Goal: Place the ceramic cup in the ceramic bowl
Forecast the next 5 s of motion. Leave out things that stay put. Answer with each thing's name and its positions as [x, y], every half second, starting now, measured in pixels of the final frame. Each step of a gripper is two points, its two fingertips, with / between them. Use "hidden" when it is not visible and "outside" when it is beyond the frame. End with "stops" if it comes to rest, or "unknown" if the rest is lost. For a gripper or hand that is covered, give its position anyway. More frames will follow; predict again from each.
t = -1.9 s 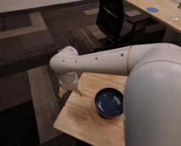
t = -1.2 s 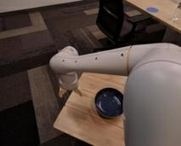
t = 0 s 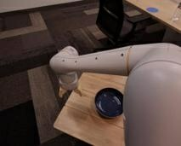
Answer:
robot's right gripper: [63, 95]/[81, 94] [63, 95]/[81, 94] [69, 91]/[87, 90] [90, 78]/[107, 79] [90, 78]/[107, 79] [95, 78]/[113, 80] [113, 74]/[131, 77] [113, 74]/[131, 76] [122, 70]/[140, 75] [131, 72]/[149, 78] [133, 74]/[150, 79]

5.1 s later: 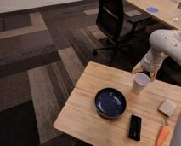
white ceramic cup: [141, 83] [140, 83] [140, 83] [140, 83] [135, 83] [130, 77] [123, 80] [120, 82] [110, 84] [108, 89] [108, 94]
robot's right gripper: [132, 74]/[150, 79] [128, 73]/[145, 77] [127, 74]/[143, 77] [128, 80]/[139, 81] [130, 77]/[132, 77] [123, 72]/[125, 72] [118, 75]/[119, 75] [112, 79]/[113, 79] [102, 80]/[103, 79] [102, 91]/[103, 90] [101, 95]/[102, 94]

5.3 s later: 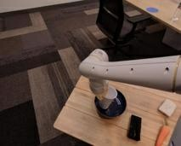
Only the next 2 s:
white ceramic cup: [108, 97] [111, 96] [114, 95] [114, 96] [113, 96]
robot's right gripper: [101, 96]/[102, 95] [104, 94]/[105, 93] [109, 93]/[110, 92] [101, 99]/[114, 88] [99, 99]/[115, 85]

